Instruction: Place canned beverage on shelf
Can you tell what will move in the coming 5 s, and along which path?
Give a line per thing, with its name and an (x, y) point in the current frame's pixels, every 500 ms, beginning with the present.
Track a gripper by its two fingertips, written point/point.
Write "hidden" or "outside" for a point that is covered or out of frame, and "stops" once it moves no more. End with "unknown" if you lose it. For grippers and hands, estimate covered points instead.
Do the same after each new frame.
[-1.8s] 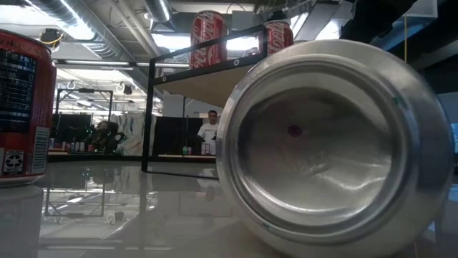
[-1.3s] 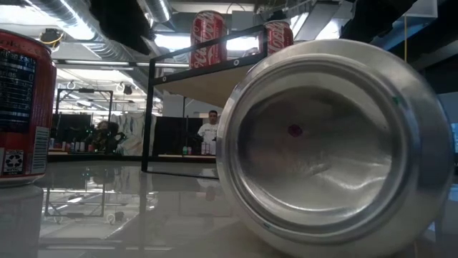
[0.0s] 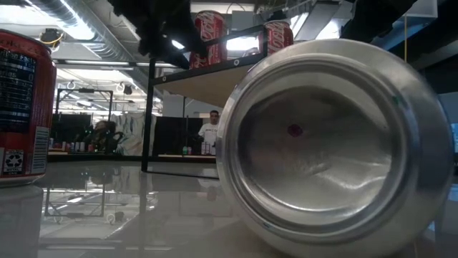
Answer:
red Coca-Cola can with white lettering: (208, 42) (208, 44) (208, 46) (210, 46) (217, 45) (224, 48) (231, 52) (234, 55) stops
robot's left gripper: (191, 67)/(206, 54) (204, 71)/(220, 62) (213, 68)/(228, 55) (215, 66)/(227, 56) (223, 61)/(234, 50) (233, 57)/(242, 45) (239, 73)/(249, 64) (240, 72)/(251, 61) stops

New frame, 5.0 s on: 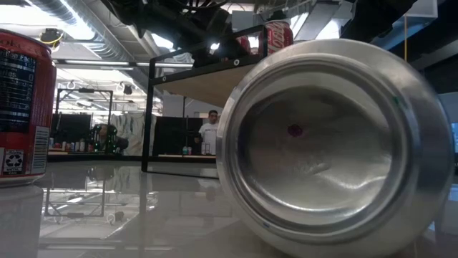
robot's left gripper: (240, 72)/(251, 60) (239, 70)/(252, 57) (228, 53)/(238, 36) (201, 34)/(203, 12) (187, 2)/outside outside (60, 3)/outside (53, 8)/outside (55, 46)/outside (43, 89)/outside (41, 106)/outside

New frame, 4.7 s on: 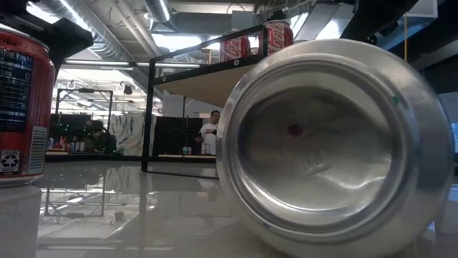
red Coke Zero can with black lettering: (12, 107) (17, 108) (21, 109) (39, 112) (71, 119) (76, 127) (95, 129) (114, 130) (130, 131) stops
robot's left gripper: (43, 100)/outside (42, 106)/outside (42, 105)/outside (59, 109)/(9, 96) (76, 115)/(78, 102) (59, 117)/(82, 118) (77, 117)/(106, 121) (105, 120)/(131, 123) (117, 126)/(144, 125) (119, 126)/(149, 125) (119, 126)/(150, 125)

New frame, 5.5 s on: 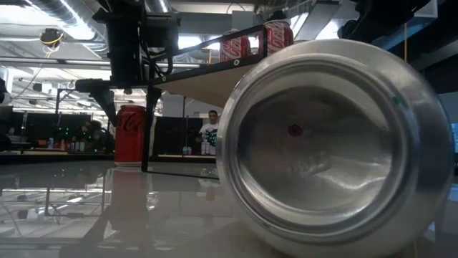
robot's left gripper: (119, 125)/(150, 124) (118, 125)/(151, 124) (116, 126)/(153, 125) (123, 125)/(159, 123) (127, 124)/(161, 122) (129, 118)/(162, 115) (139, 98)/(167, 90) (149, 92)/(159, 91) (158, 93)/(150, 93) (154, 98)/(142, 96) (152, 100)/(136, 95)

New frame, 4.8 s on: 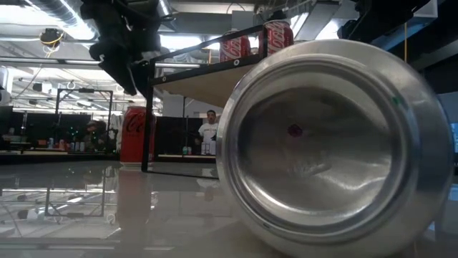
robot's left gripper: (151, 100)/(136, 95) (150, 103)/(132, 99) (149, 104)/(130, 101) (149, 107)/(131, 104) (149, 122)/(132, 118) (146, 125)/(131, 124) (148, 125)/(132, 123) (146, 125)/(133, 123) (143, 125)/(138, 123) (131, 125)/(142, 125) (130, 125)/(144, 125)

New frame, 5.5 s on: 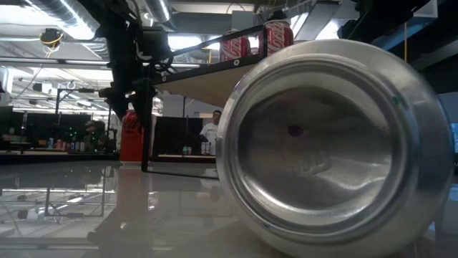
red Coke Zero can with black lettering: (135, 137) (135, 137) (135, 137) (135, 137) (135, 137) (135, 137) (135, 137) (135, 137) (136, 126) (142, 100) (162, 52)
robot's left gripper: (130, 126)/(145, 125) (130, 126)/(145, 125) (130, 126)/(145, 125) (135, 125)/(141, 126) (144, 123)/(140, 126) (146, 123)/(140, 126) (146, 123)/(140, 125) (146, 124)/(141, 124) (148, 123)/(143, 121) (151, 96)/(147, 93) (172, 37)/(167, 29)

